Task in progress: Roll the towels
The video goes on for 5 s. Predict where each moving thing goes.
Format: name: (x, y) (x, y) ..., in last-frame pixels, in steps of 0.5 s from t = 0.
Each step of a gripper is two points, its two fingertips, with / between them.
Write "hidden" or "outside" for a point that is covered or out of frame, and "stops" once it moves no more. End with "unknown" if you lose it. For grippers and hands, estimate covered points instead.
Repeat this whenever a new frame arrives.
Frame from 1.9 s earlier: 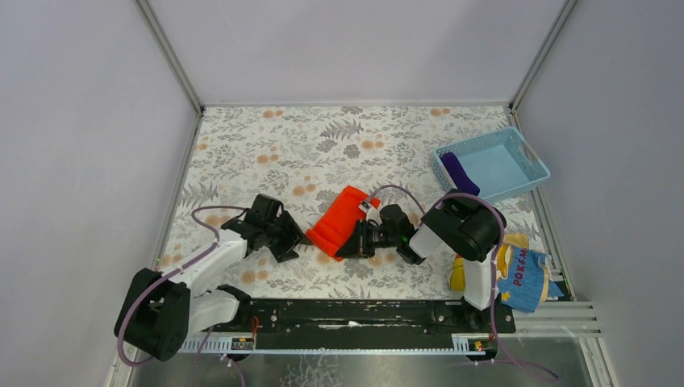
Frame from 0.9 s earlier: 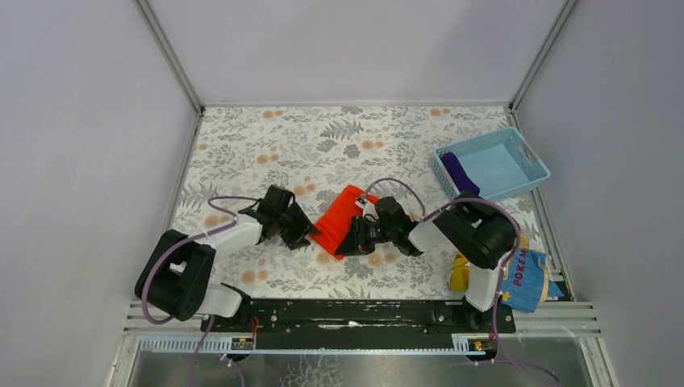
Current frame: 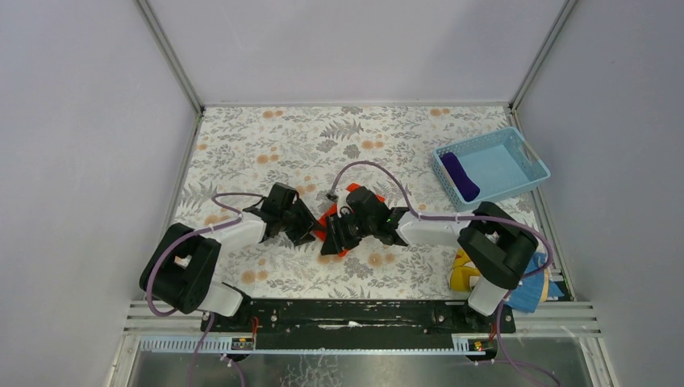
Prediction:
red-orange towel: (348, 217) (349, 216) (349, 215) (349, 215) (349, 215) (349, 214) (341, 219) (327, 229) (326, 229) (328, 227) (331, 225)
robot's left gripper: (314, 237)/(323, 229) (314, 237)/(323, 229) (315, 236)/(324, 227) (315, 235)/(324, 227) (314, 235)/(324, 227) (314, 235)/(324, 227) (314, 235)/(324, 226) (290, 239)/(306, 225) (286, 244)/(303, 228) (296, 241)/(308, 230) (304, 235)/(309, 230)
robot's right gripper: (322, 252)/(329, 248) (332, 252)/(340, 247) (338, 245)/(347, 239) (343, 246)/(351, 238) (333, 246)/(340, 234) (340, 250)/(347, 238) (341, 242)/(343, 237) (323, 258)/(324, 256) (327, 253)/(328, 252) (328, 250)/(329, 250) (329, 246)/(331, 246)

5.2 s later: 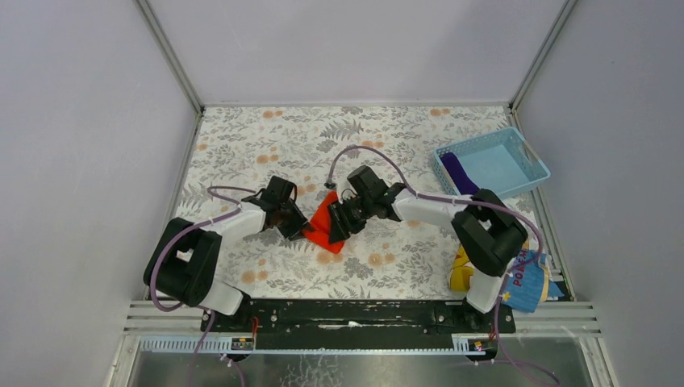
robot's left gripper: (305, 233)/(311, 229) (306, 232)/(311, 227) (306, 232)/(311, 227) (297, 232)/(308, 223) (288, 231)/(303, 218) (299, 239)/(314, 226) (307, 233)/(316, 225) (309, 230)/(317, 224) (309, 230)/(317, 223) (309, 230)/(318, 223) (299, 227)/(314, 215)
robot's right gripper: (329, 241)/(337, 236) (327, 252)/(334, 236) (333, 253)/(337, 239) (330, 247)/(330, 246) (331, 254)/(331, 254) (331, 247)/(331, 247) (331, 248)/(331, 248) (334, 237)/(345, 233) (319, 253)/(328, 237) (328, 252)/(334, 238) (331, 243)/(331, 243)

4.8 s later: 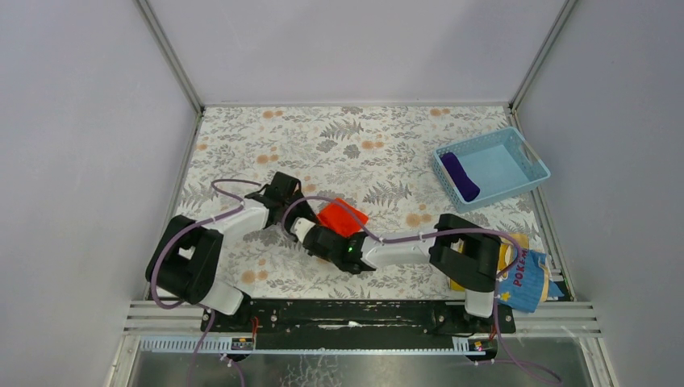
red-orange towel: (338, 224) (329, 230) (324, 233) (328, 232) (329, 231) (331, 230) (324, 232) (317, 238) (320, 238) (325, 235) (326, 234)
robot's left gripper: (306, 230)/(318, 221) (290, 223)/(308, 208) (295, 237)/(312, 223) (309, 234)/(319, 226) (310, 233)/(320, 226) (309, 233)/(321, 225) (303, 231)/(319, 219) (292, 235)/(309, 219) (296, 240)/(311, 227) (309, 231)/(318, 225) (309, 231)/(318, 224)
robot's right gripper: (331, 244)/(332, 243) (324, 248)/(324, 248) (328, 245)/(328, 245) (332, 242)/(335, 242) (329, 246)/(340, 234) (326, 254)/(334, 239) (330, 243)/(332, 240) (324, 249)/(326, 247) (326, 247)/(327, 246) (330, 243)/(336, 241) (330, 249)/(342, 232)

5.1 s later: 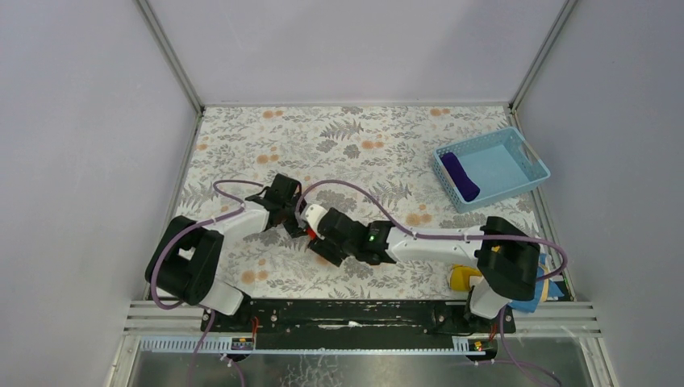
red-orange towel: (326, 234) (327, 232) (327, 230) (328, 231) hidden (405, 196) (487, 135) (486, 152) (477, 168) (470, 165) (466, 165)
robot's left gripper: (309, 231)/(318, 224) (310, 231)/(319, 224) (310, 229)/(319, 222) (307, 228)/(321, 219) (279, 195)/(298, 182) (246, 189)/(272, 177) (237, 198)/(267, 186) stops
robot's right gripper: (329, 250)/(340, 231) (324, 253)/(331, 234) (329, 247)/(333, 233) (332, 245)/(336, 235) (347, 248)/(351, 238) (404, 194)/(411, 187) (498, 155)/(506, 149) (489, 176)/(496, 170) (474, 177)/(481, 173) (467, 176)/(473, 171) (464, 179)/(469, 174)

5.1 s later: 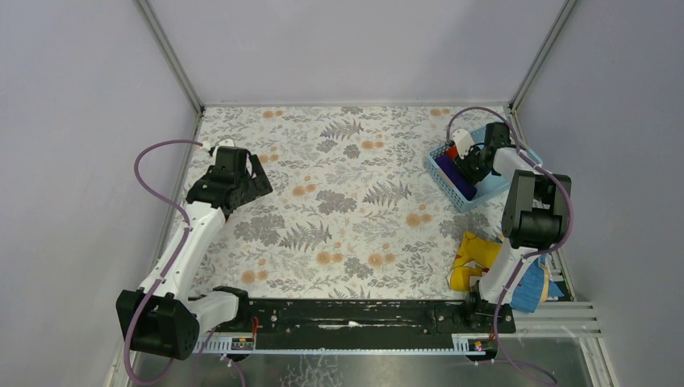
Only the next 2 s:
robot's left gripper: (233, 199)/(264, 187) (233, 199)/(264, 187) (232, 198)/(263, 185) (224, 194)/(256, 179) (211, 204)/(242, 189)
robot's right gripper: (463, 179)/(469, 174) (460, 181)/(470, 171) (463, 172)/(478, 160) (472, 155)/(504, 151) (470, 185)/(505, 187)

